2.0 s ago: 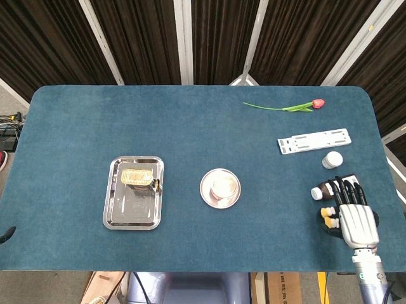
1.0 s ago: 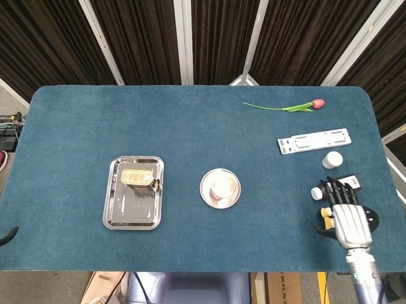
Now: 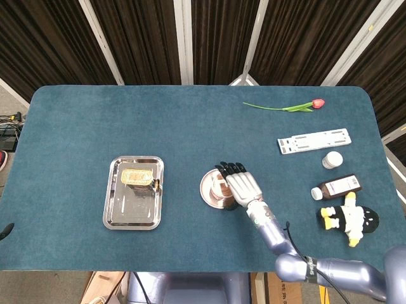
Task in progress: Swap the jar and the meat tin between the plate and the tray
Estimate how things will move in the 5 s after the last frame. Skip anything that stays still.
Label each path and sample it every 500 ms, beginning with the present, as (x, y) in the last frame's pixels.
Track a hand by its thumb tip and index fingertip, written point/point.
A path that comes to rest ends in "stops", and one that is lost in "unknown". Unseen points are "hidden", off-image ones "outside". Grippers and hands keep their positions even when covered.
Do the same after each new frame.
clear jar with orange contents: (223, 187) (223, 186) (220, 184) (207, 170) (193, 157) (190, 155) stops
left robot hand: (13, 224)/(0, 184) (11, 224)/(0, 184) (11, 224)/(0, 184) outside outside outside (18, 213)/(0, 174) (72, 201)/(71, 157) (119, 197)/(125, 157) (134, 191)/(143, 165) (142, 187)/(149, 164)
right robot hand: (225, 208)/(216, 167) (224, 199)/(218, 163) (221, 197)/(216, 167) (208, 183)/(204, 153) (194, 171)/(187, 137) (193, 173)/(181, 132) (273, 192)/(270, 146) (304, 233)/(308, 189) (306, 231)/(311, 187) stops

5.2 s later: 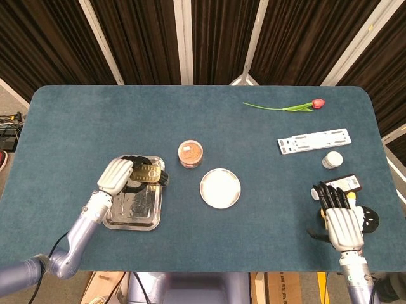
clear jar with orange contents: (190, 155) (190, 155) (190, 155) (190, 155) (190, 155) (190, 155) (190, 155) (191, 155) (191, 153) (190, 146) (150, 154)
gold rectangular meat tin: (145, 175) (175, 195) (186, 204) stops
left robot hand: (145, 186)/(152, 164) (173, 205)/(181, 184) (182, 214)/(192, 193) (178, 216)/(191, 187) (171, 191)/(177, 155) (168, 168)/(166, 127) (175, 169)/(172, 132) (181, 170)/(181, 136) (187, 169)/(189, 138) (187, 160)/(188, 131) (146, 169)/(148, 138)
right robot hand: (308, 230)/(313, 186) (309, 230)/(316, 185) (310, 229)/(318, 184) (311, 228)/(318, 184) (312, 228)/(319, 185) (315, 228)/(322, 185) (321, 227)/(325, 184) (322, 227)/(326, 184) (322, 226)/(326, 184) (320, 227)/(325, 184) (315, 228)/(321, 185)

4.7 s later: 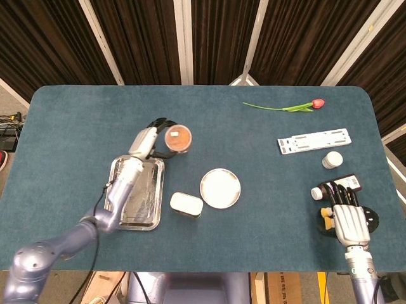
clear jar with orange contents: (178, 139) (128, 166) (125, 178) (126, 183) stops
gold rectangular meat tin: (187, 205) (187, 205) (187, 205) (187, 205) (187, 205) (187, 205) (187, 205) (187, 205) (187, 205) (188, 201) (201, 189)
round metal plate: (220, 188) (220, 188) (220, 188) (220, 188) (220, 188) (220, 188) (220, 188) (220, 188) (220, 188) (221, 188) (230, 181)
left robot hand: (176, 154)/(177, 124) (124, 181)/(127, 150) (121, 192)/(123, 162) (118, 198)/(120, 161) (77, 206)/(70, 166) (35, 209)/(19, 170) (26, 204)/(2, 168) (21, 203)/(0, 168) (18, 202)/(0, 168) (16, 201)/(0, 167) (15, 200)/(0, 166)
right robot hand: (318, 227)/(324, 184) (313, 229)/(318, 185) (314, 229)/(319, 185) (315, 230)/(319, 185) (288, 229)/(288, 183) (244, 224)/(242, 178) (208, 228)/(206, 181) (195, 223)/(193, 183) (190, 220)/(187, 187) (189, 214)/(188, 185) (202, 202)/(203, 174)

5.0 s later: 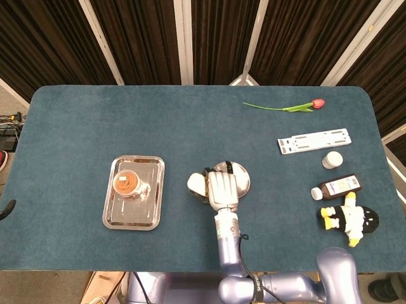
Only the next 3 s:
gold rectangular meat tin: (202, 188) (209, 182) (214, 178) (227, 176) (238, 172) (241, 173) (241, 174)
left robot hand: (15, 200)/(0, 166) (14, 199)/(0, 165) (13, 199)/(0, 165) (12, 199)/(0, 165) (13, 199)/(0, 165) (13, 199)/(0, 165) (20, 210)/(0, 172)
right robot hand: (203, 201)/(204, 173) (209, 194)/(211, 167) (214, 190)/(217, 162) (227, 188)/(229, 160) (238, 183)/(240, 157) (242, 187)/(246, 146) (301, 201)/(311, 156)

